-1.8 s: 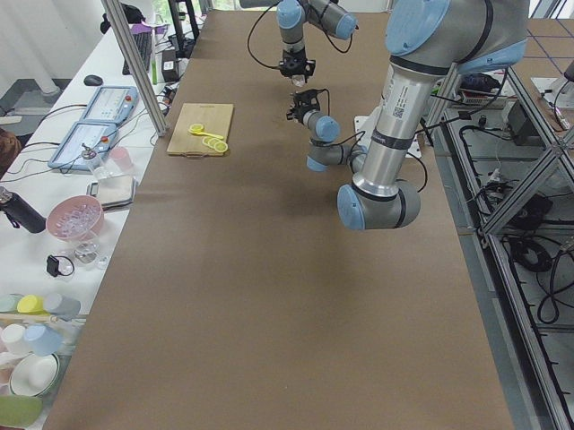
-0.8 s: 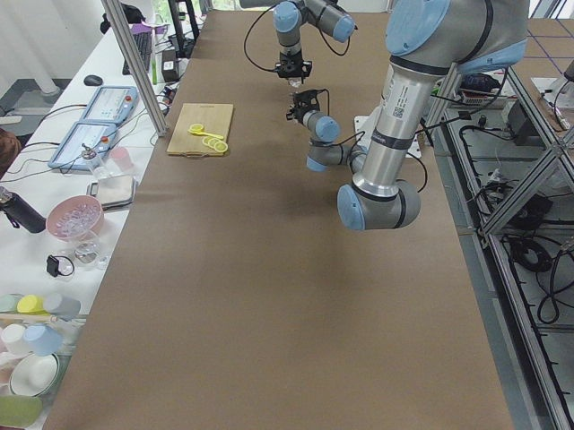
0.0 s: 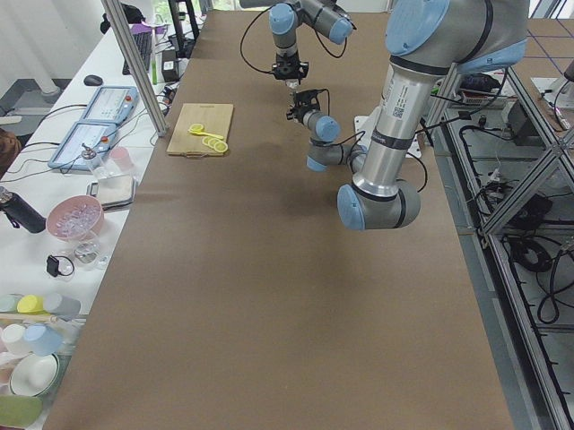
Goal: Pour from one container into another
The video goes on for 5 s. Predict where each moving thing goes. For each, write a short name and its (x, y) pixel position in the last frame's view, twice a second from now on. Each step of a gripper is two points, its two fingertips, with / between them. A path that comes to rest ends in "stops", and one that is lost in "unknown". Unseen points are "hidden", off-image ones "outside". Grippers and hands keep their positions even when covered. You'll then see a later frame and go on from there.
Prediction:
small clear glass: (292, 82) (291, 79) (290, 77) (288, 72) (286, 62) (284, 56) (280, 49) (275, 41) (271, 39) (269, 42) (267, 46)
steel jigger: (295, 107) (295, 107) (295, 107) (295, 107) (295, 107) (292, 107) (282, 110) (270, 114) (260, 121) (255, 125) (249, 129)
robot's left gripper: (293, 107)/(297, 106) (293, 107)/(297, 106) (293, 108)/(297, 106) (293, 108)/(297, 106) (292, 108)/(296, 107) (291, 108)/(295, 106) (280, 109)/(284, 108) (267, 114)/(271, 113) (257, 121)/(261, 120) (247, 129)/(251, 128) (242, 131)/(246, 131)
robot's right gripper: (300, 84)/(289, 85) (300, 84)/(289, 85) (299, 83)/(288, 84) (298, 78)/(286, 78) (295, 69)/(283, 69) (291, 64)/(280, 64) (285, 56)/(274, 55) (282, 51)/(271, 50) (278, 48)/(268, 47) (274, 49)/(265, 48) (272, 55)/(263, 53)

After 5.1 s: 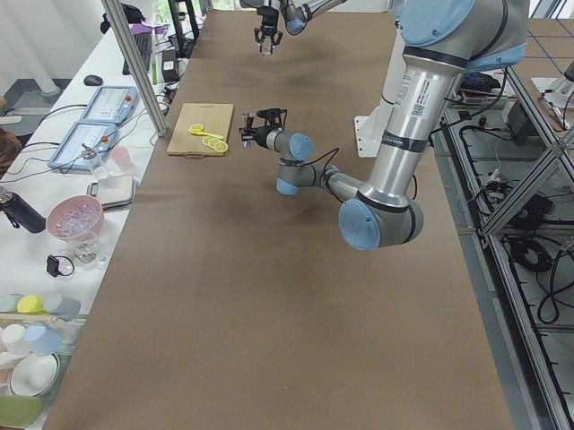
small clear glass: (266, 47) (266, 51) (265, 54) (268, 59) (276, 64) (277, 67) (278, 70) stops
steel jigger: (248, 130) (244, 131) (240, 131) (239, 138) (240, 150) (248, 160) (256, 170) (264, 178) (271, 182) (274, 185) (276, 187)
robot's left gripper: (241, 131)/(245, 130) (238, 129)/(242, 128) (233, 131)/(236, 130) (232, 138)/(235, 136) (230, 154)/(231, 151) (242, 170)/(242, 166) (250, 180)/(250, 176) (255, 183)/(254, 179) (262, 186)/(261, 182) (264, 189)/(264, 185) (266, 191)/(266, 187)
robot's right gripper: (272, 56)/(263, 54) (270, 57)/(262, 56) (265, 63)/(257, 61) (272, 66)/(265, 63) (281, 71)/(273, 69) (280, 77)/(272, 74) (282, 78)/(274, 76) (283, 79)/(275, 77) (282, 80)/(274, 78) (285, 79)/(270, 75) (283, 76)/(268, 72)

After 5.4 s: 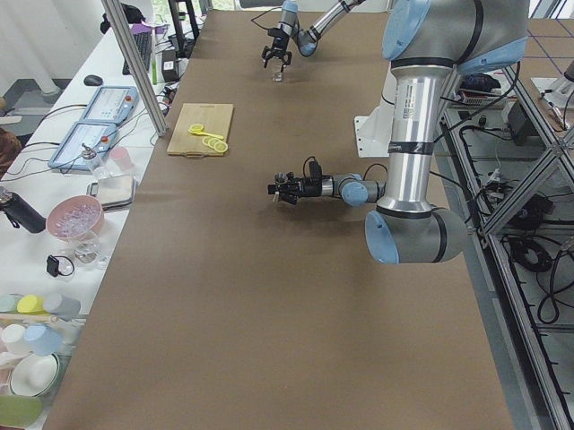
robot's left gripper: (269, 192)/(268, 188) (271, 194)/(271, 190) (274, 198)/(273, 188) (277, 200)/(276, 188) (284, 201)/(283, 183) (291, 196)/(291, 177) (296, 188)/(296, 169) (297, 169)/(297, 152) (294, 149)/(296, 136) (266, 133)/(272, 125) (228, 139)/(240, 133)
robot's right gripper: (282, 73)/(267, 69) (281, 70)/(265, 66) (273, 67)/(258, 62) (261, 66)/(249, 60) (252, 58)/(241, 52) (248, 46)/(242, 39) (253, 32)/(251, 24) (265, 23)/(266, 12) (280, 13)/(284, 5) (292, 8)/(295, 0) (299, 8)/(299, 0)

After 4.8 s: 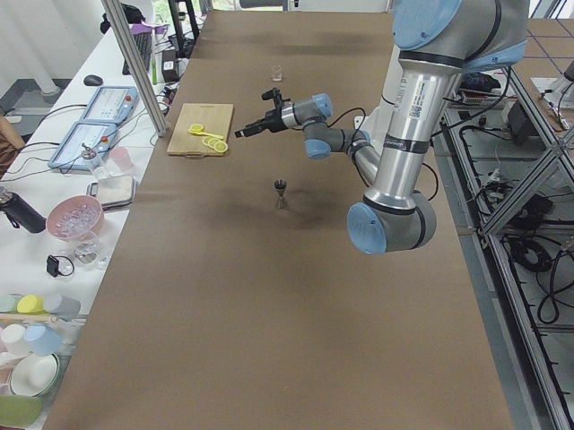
robot's left gripper: (238, 135)/(248, 129) (212, 150)/(227, 144) (186, 165)/(205, 157) (167, 200)/(190, 187) (191, 255)/(208, 233) (218, 284)/(230, 258) (235, 299)/(244, 271) (237, 299)/(245, 270) (235, 295)/(244, 266) (253, 306)/(263, 277) (259, 322)/(267, 290)

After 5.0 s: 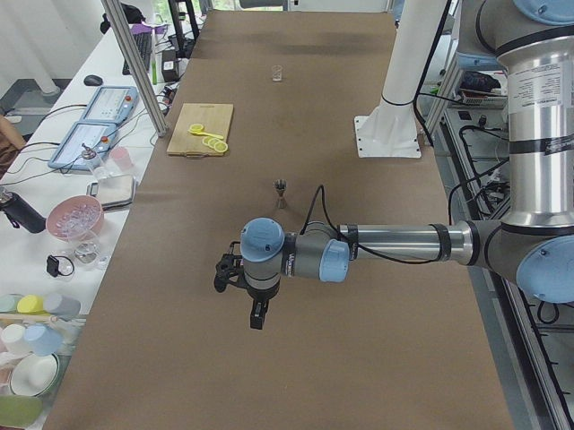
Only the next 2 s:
robot's left gripper: (259, 321)/(267, 290) (262, 338)/(268, 304) (264, 342)/(269, 308) (259, 340)/(264, 306) (244, 332)/(248, 299)

